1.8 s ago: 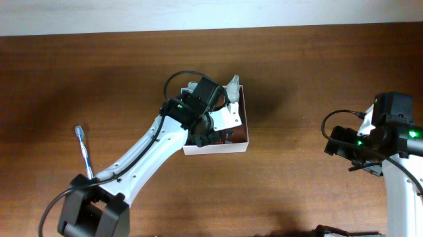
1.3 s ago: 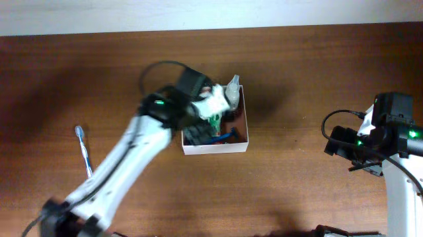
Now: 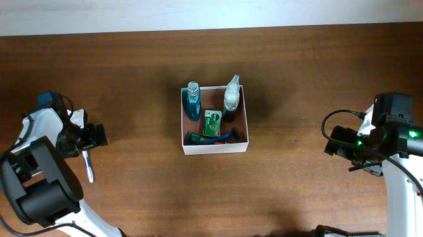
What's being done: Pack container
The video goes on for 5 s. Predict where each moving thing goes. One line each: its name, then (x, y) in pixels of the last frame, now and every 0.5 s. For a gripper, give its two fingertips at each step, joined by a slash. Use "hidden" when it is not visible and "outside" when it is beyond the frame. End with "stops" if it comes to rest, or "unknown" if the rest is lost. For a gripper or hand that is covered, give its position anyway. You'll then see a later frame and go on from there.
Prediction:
blue and white toothbrush: (85, 153) (94, 153) (93, 153) (96, 150) (146, 104) (205, 130) (210, 134) (215, 137) (218, 139) stops
robot's left gripper: (79, 154)/(107, 144) (88, 151)/(98, 147) (93, 149)/(95, 149) (98, 146)/(99, 145) (146, 100)/(148, 101) (211, 116)/(212, 118) (204, 108)/(218, 134) (151, 90)/(182, 111) (103, 95)/(140, 96) (91, 124)/(134, 126) (90, 168)/(133, 169)
robot's right gripper: (328, 147)/(359, 161) (328, 147)/(359, 161) (328, 147)/(359, 161) (328, 146)/(359, 161) (328, 146)/(359, 161) (327, 146)/(359, 161) (327, 146)/(359, 161) (313, 137)/(346, 149) (286, 110)/(322, 110) (314, 138)/(356, 138) (323, 179)/(364, 182)

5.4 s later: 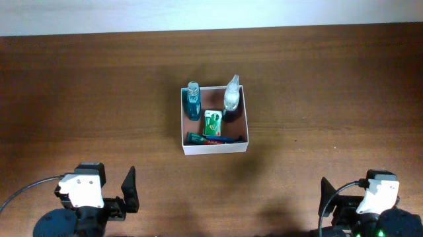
robot's left gripper: (90, 169)/(133, 169) (90, 169)/(133, 169) (90, 169)/(133, 169) (90, 169)/(133, 169) (90, 169)/(133, 169) (95, 177)/(136, 177) (104, 153)/(142, 154) (111, 151)/(146, 151) stops
robot's right gripper: (324, 180)/(365, 183) (308, 160)/(344, 161) (294, 148)/(329, 145) (290, 150)/(324, 144) stops

